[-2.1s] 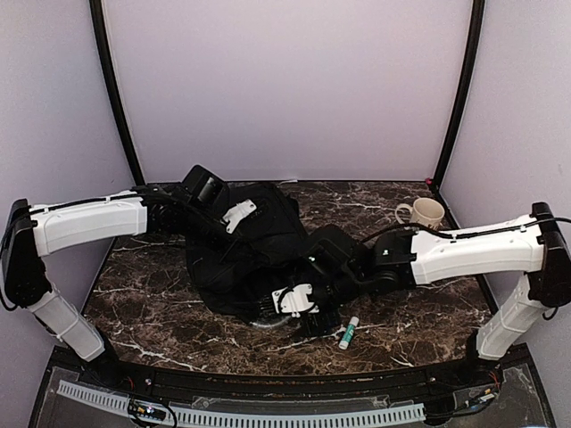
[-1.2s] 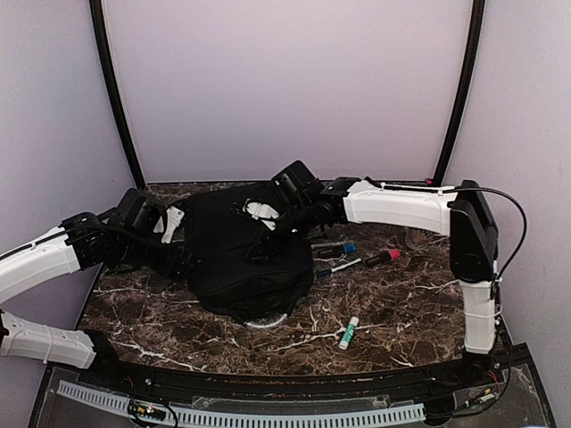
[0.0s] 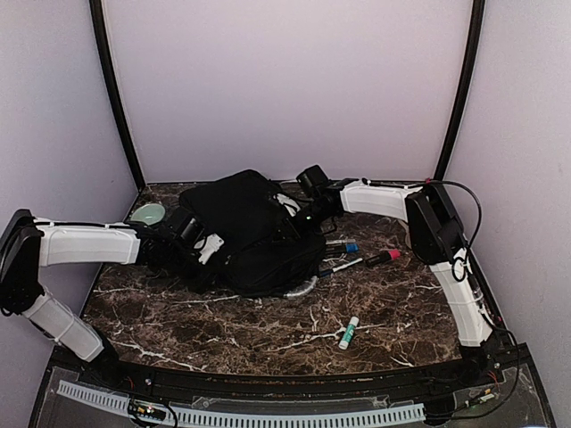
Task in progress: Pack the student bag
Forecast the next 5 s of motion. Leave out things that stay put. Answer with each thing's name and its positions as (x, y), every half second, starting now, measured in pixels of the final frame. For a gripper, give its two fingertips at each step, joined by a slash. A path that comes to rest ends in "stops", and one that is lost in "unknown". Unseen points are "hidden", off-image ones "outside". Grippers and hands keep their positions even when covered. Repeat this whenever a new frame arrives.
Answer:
left gripper: (211, 287)/(219, 277) (211, 288)/(218, 279) (205, 286)/(211, 280) (212, 289)/(218, 282) (238, 297)/(246, 290) (265, 305)/(274, 298) (251, 299)/(259, 291) (250, 295)/(256, 288) (254, 293)/(259, 288) (254, 289)/(259, 284) (257, 285)/(260, 280)
right gripper: (276, 240)/(273, 236) (277, 240)/(275, 236) (254, 245)/(250, 240) (231, 252)/(226, 247) (232, 253)/(227, 248) (234, 255)/(229, 250) (259, 234)/(253, 228) (306, 258)/(295, 254) (334, 286)/(319, 283) (305, 279)/(295, 275) (287, 274)/(281, 269)

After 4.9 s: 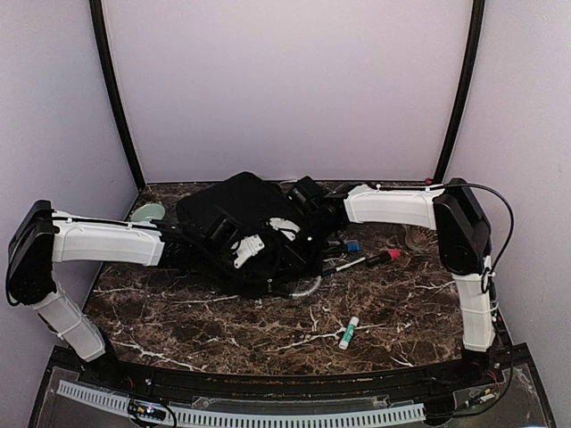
white marker with blue cap: (344, 266) (351, 264) (357, 262) hidden hidden hidden (358, 262) (358, 262) (358, 262) (358, 262) hidden
left gripper: (255, 285)/(259, 281) (262, 282)/(265, 278) (260, 276)/(263, 272) (258, 274)/(260, 270) (256, 273)/(258, 270) (257, 273)/(260, 269) (254, 271)/(257, 267) (252, 268)/(255, 265) (254, 268)/(257, 265) (258, 270)/(260, 267) (265, 287)/(269, 282)
right gripper: (281, 273)/(275, 267) (307, 279)/(302, 275) (290, 288)/(287, 284) (285, 288)/(282, 284) (280, 287)/(277, 282) (285, 285)/(282, 280) (286, 281)/(282, 277) (282, 282)/(278, 278) (284, 281)/(281, 277) (292, 278)/(288, 274) (301, 285)/(297, 281)

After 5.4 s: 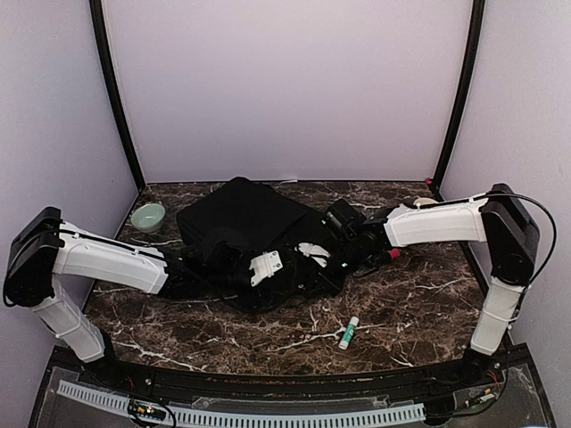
black backpack: (255, 243) (256, 243) (255, 246) (249, 250) (242, 254) (241, 255) (241, 257) (239, 260) stops
left gripper: (271, 300)/(276, 293) (279, 301)/(284, 294) (265, 311)/(267, 307) (236, 312)/(239, 309) (257, 301)/(261, 293) (273, 303)/(277, 296) (267, 302)/(270, 299) (259, 309)/(262, 305) (257, 310)/(260, 305) (252, 287)/(258, 277) (237, 219)/(244, 205)
right gripper: (308, 291)/(304, 287) (311, 293)/(308, 290) (326, 289)/(322, 285) (320, 285)/(316, 282) (303, 294)/(300, 290) (299, 297)/(295, 293) (311, 289)/(307, 286) (311, 273)/(308, 270) (315, 268)/(311, 264) (332, 248)/(326, 242) (355, 227)/(344, 220)

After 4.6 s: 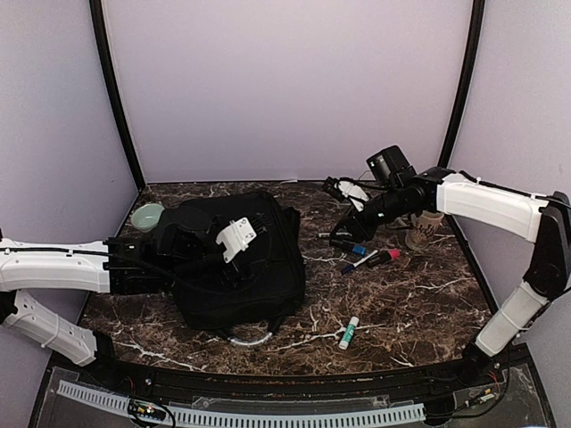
black backpack: (239, 261) (239, 261) (239, 261) (240, 261) (250, 258) (254, 257) stops
green and white glue stick: (349, 333) (349, 333) (349, 333) (349, 333) (349, 333) (349, 333) (349, 333) (350, 333) (356, 310) (363, 287) (368, 276)
left gripper: (251, 281)/(257, 269) (230, 209)/(237, 194) (185, 244)/(193, 230) (167, 275)/(175, 265) (186, 248)/(194, 235) (222, 218)/(232, 205) (238, 223)/(249, 211) (236, 220)/(250, 208) (246, 237)/(261, 225) (255, 256)/(270, 245) (260, 268)/(273, 260)
right gripper: (336, 243)/(329, 236) (360, 229)/(348, 222) (368, 291)/(360, 284) (370, 323)/(364, 312) (368, 325)/(360, 314) (360, 332)/(349, 323) (355, 339)/(344, 329) (352, 339)/(347, 330) (358, 316)/(357, 306) (364, 293)/(366, 284) (368, 282)/(371, 273)

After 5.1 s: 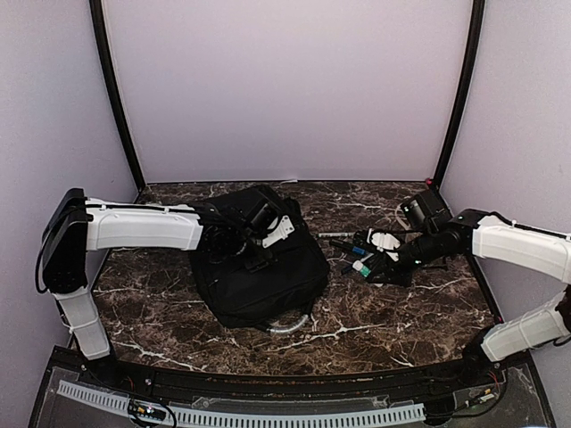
black backpack: (254, 257) (254, 257) (252, 256) (243, 253) (245, 253) (246, 253) (248, 254) (248, 254) (246, 254) (246, 254) (244, 250)
green and white glue stick: (368, 274) (368, 274) (368, 274) (360, 265) (320, 225) hidden hidden hidden hidden (244, 255) (241, 250)
left gripper: (260, 270)/(273, 262) (274, 279)/(283, 272) (274, 276)/(277, 272) (252, 250)/(256, 247) (250, 236)/(253, 234) (249, 227)/(253, 224) (247, 226)/(251, 223) (243, 222)/(247, 219) stops
right gripper: (368, 280)/(372, 271) (368, 280)/(372, 271) (368, 280)/(372, 271) (360, 272)/(364, 263) (313, 241)/(317, 231) (261, 285)/(262, 275) (234, 269)/(235, 260) (235, 255)/(237, 246) (253, 269)/(252, 255) (260, 307)/(257, 298) (262, 295)/(260, 291)

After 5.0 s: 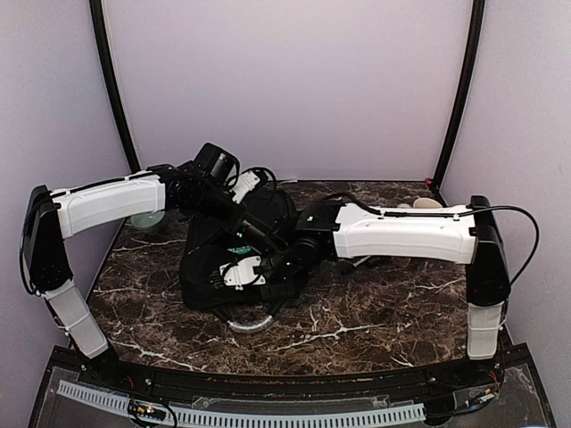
green and white glue stick: (241, 250) (239, 223) (237, 225) (237, 228) (238, 229) stops
black highlighter with pink cap: (383, 258) (383, 258) (383, 258) (383, 258) (383, 258) (383, 258) (383, 258) (383, 261) (383, 268) (364, 257) (330, 225)
right gripper: (262, 295)/(260, 291) (278, 274)/(275, 270) (289, 293)/(284, 286) (342, 256)/(335, 251) (378, 239)/(369, 235) (385, 258)/(376, 251) (386, 263)/(378, 255) (385, 266)/(380, 258) (383, 273)/(384, 265) (366, 262)/(368, 254) (335, 232)/(338, 224)

